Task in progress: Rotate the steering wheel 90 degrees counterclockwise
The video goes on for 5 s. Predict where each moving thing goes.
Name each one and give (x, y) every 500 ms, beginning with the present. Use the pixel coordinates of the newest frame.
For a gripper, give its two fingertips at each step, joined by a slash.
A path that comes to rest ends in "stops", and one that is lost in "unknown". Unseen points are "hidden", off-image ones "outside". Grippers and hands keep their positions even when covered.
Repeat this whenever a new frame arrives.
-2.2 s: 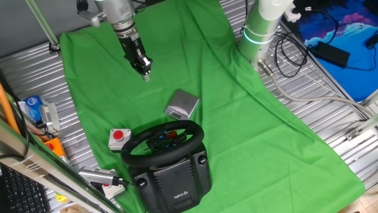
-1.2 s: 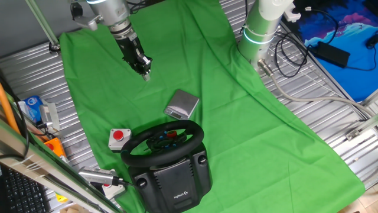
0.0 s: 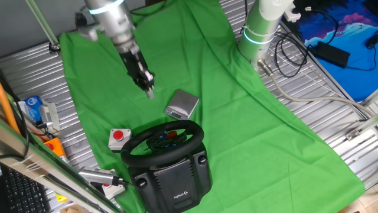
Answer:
gripper: (150, 93)/(150, 93) (157, 112)/(157, 112) (160, 119)/(160, 119) (160, 118)/(160, 118) (160, 118)/(160, 118) (163, 118)/(163, 118) (174, 120)/(174, 120) (176, 126)/(176, 126) stops

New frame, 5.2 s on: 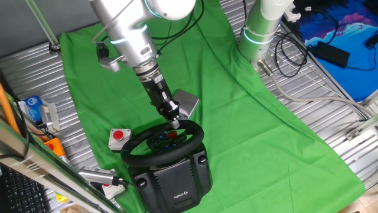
gripper: (176, 126)/(176, 126) (176, 126)/(176, 126) (178, 126)/(178, 126) (185, 127)/(185, 127) (186, 133)/(186, 133) (188, 136)/(188, 136) (188, 135)/(188, 135) (188, 135)/(188, 135) (188, 136)/(188, 136) (187, 135)/(187, 135) (185, 134)/(185, 134)

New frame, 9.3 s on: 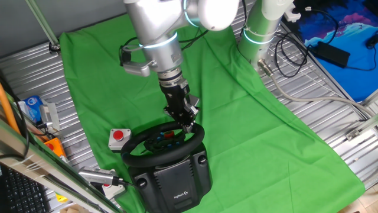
gripper: (189, 131)/(189, 131) (190, 132)/(190, 132) (189, 133)/(189, 133) (185, 133)/(185, 133) (182, 135)/(182, 135) (180, 134)/(180, 134) (183, 127)/(183, 127) (187, 128)/(187, 128) (183, 130)/(183, 130) (174, 131)/(174, 131) (175, 129)/(175, 129)

